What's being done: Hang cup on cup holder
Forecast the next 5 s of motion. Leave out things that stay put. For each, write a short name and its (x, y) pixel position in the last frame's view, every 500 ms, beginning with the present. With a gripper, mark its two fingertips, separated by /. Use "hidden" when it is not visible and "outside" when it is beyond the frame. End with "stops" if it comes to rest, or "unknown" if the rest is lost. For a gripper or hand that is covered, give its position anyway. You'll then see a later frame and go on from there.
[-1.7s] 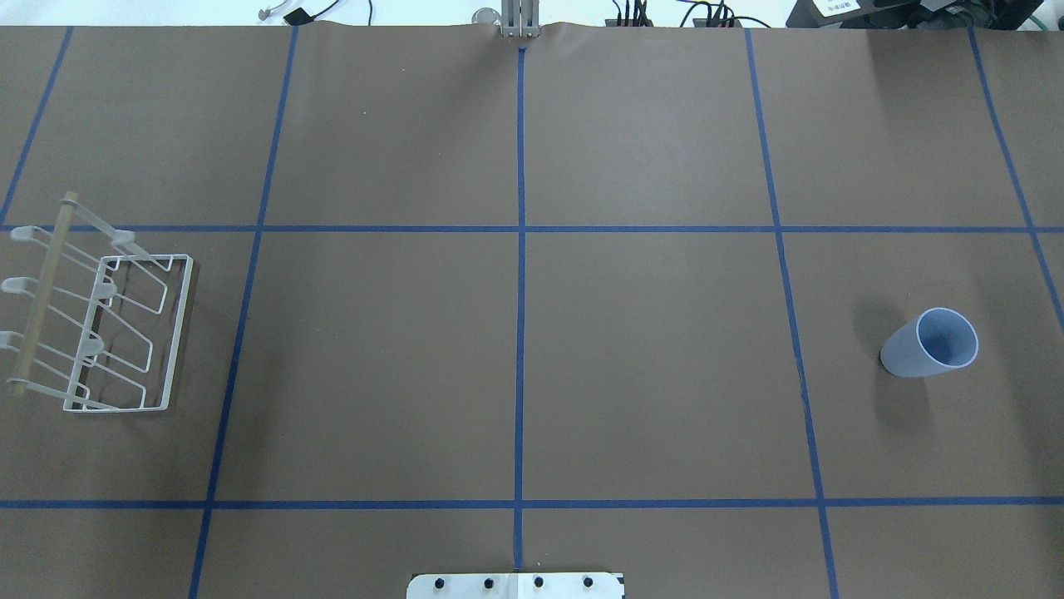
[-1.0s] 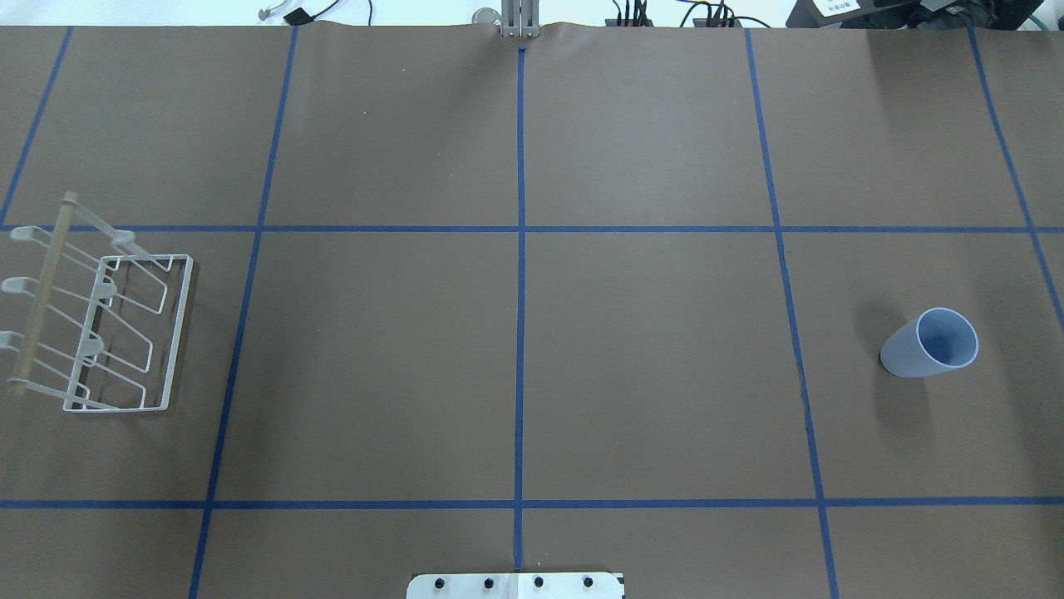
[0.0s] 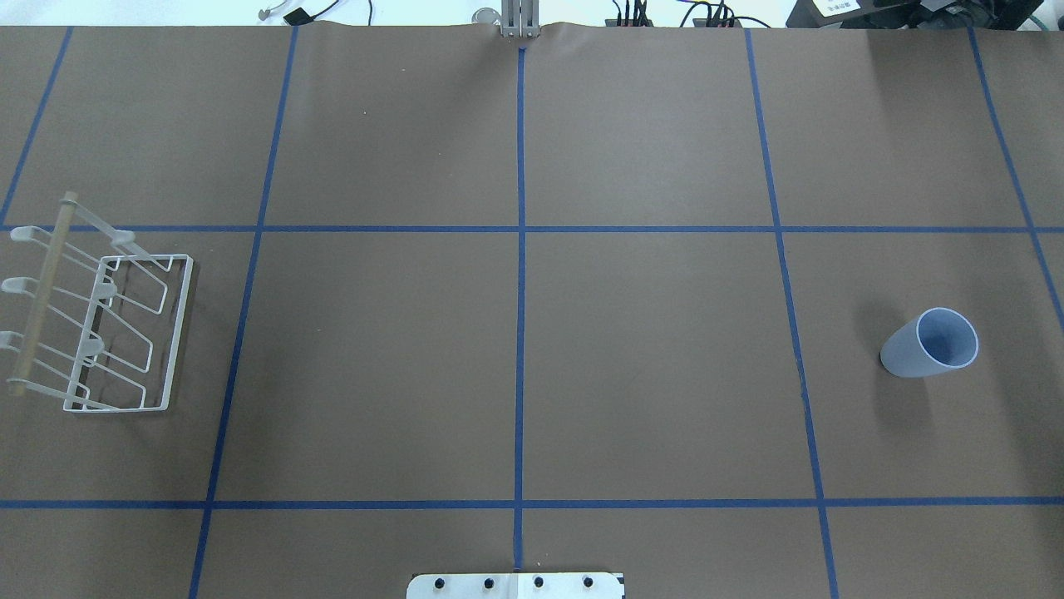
light blue plastic cup: (929, 343) (929, 343) (929, 343) (929, 343) (929, 343) (927, 346) (903, 303) (842, 235) (766, 175) (738, 171) (690, 186)
robot's left gripper: outside outside outside outside outside outside outside outside outside (50, 135)/(75, 118) (173, 167)/(197, 117)
robot's right gripper: outside outside (1018, 299)/outside (973, 331)/(1030, 312) (949, 341)/(989, 326) (954, 337)/(958, 336) (941, 303)/(943, 302) (871, 229)/(873, 228) (803, 181)/(805, 181) (753, 184)/(754, 185) (670, 228)/(671, 229)

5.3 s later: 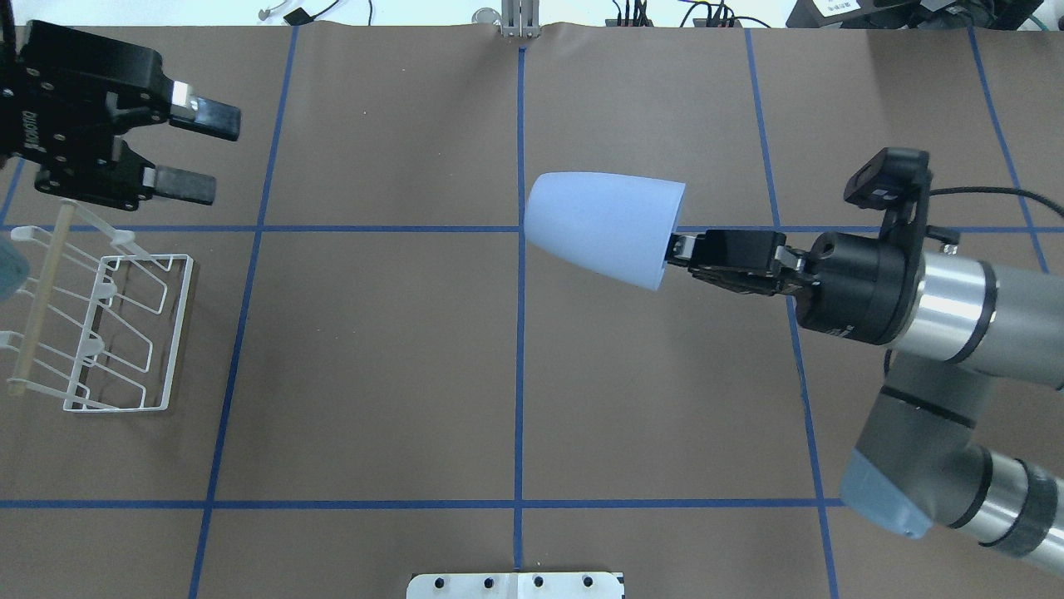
light blue plastic cup: (605, 228) (523, 261) (475, 294) (442, 315) (421, 321) (405, 315) (395, 309) (391, 303) (390, 295) (393, 286) (367, 241)
robot's left gripper: (256, 211)/(273, 145) (301, 247)/(308, 167) (322, 279)/(335, 203) (331, 296)/(345, 223) (333, 304)/(347, 231) (335, 308)/(349, 235) (336, 308)/(350, 236) (347, 303)/(359, 245) (351, 301)/(362, 248) (353, 295)/(363, 242) (347, 260)/(351, 204)
robot's right gripper: (593, 259)/(593, 260) (548, 286)/(548, 288) (514, 321)/(513, 322) (481, 335)/(481, 335) (465, 338)/(465, 338) (447, 331)/(448, 332) (442, 324)/(443, 324) (436, 314)/(436, 314) (435, 311)/(435, 312) (496, 306)/(491, 315) (596, 290)/(591, 300)

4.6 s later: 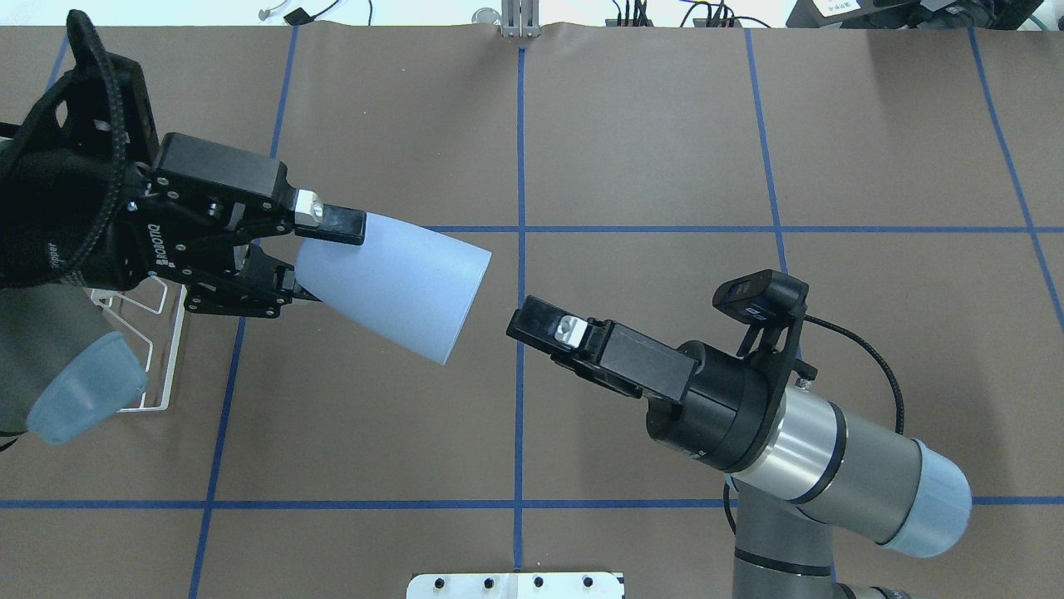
light blue plastic cup: (394, 285) (359, 230) (313, 177) (234, 129) (144, 105) (89, 123) (77, 182) (85, 197) (105, 220) (117, 227) (130, 237)
robot's left gripper: (354, 290)/(363, 236) (340, 247)/(342, 191) (290, 191)/(298, 140) (201, 129)/(226, 94) (106, 93)/(141, 76) (40, 99)/(87, 100) (26, 155)/(81, 168) (45, 181)/(99, 194) (65, 198)/(118, 212) (78, 204)/(129, 218) (100, 219)/(149, 232)
robot's right gripper: (522, 308)/(514, 317) (607, 278)/(608, 288) (673, 199)/(702, 216) (796, 145)/(842, 160) (928, 159)/(991, 149) outside outside stops

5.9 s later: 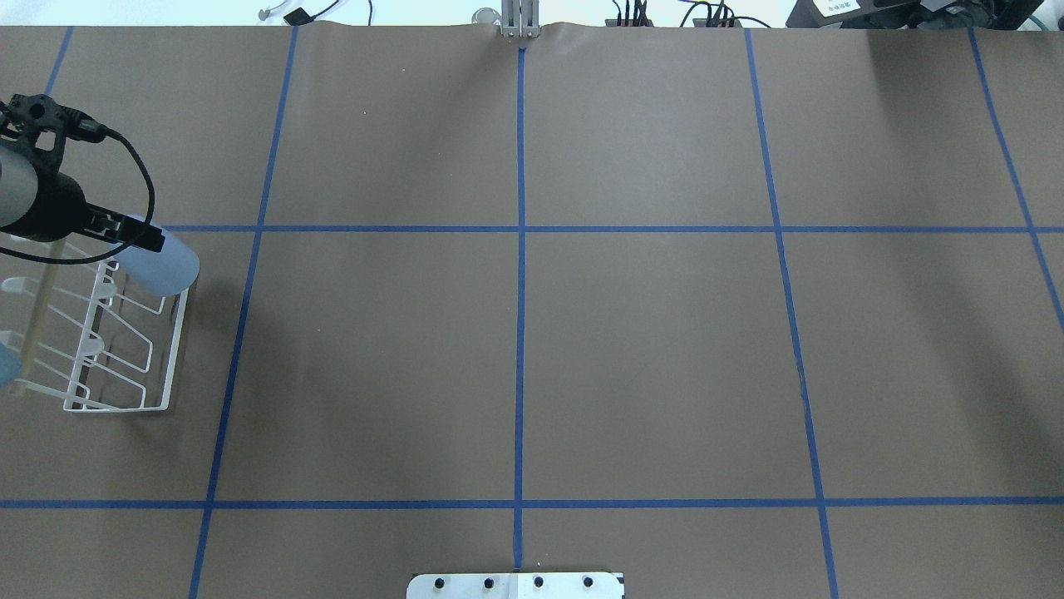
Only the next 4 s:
robot's left gripper: (101, 226)/(164, 244) (47, 196)/(112, 217) outside outside outside outside stops

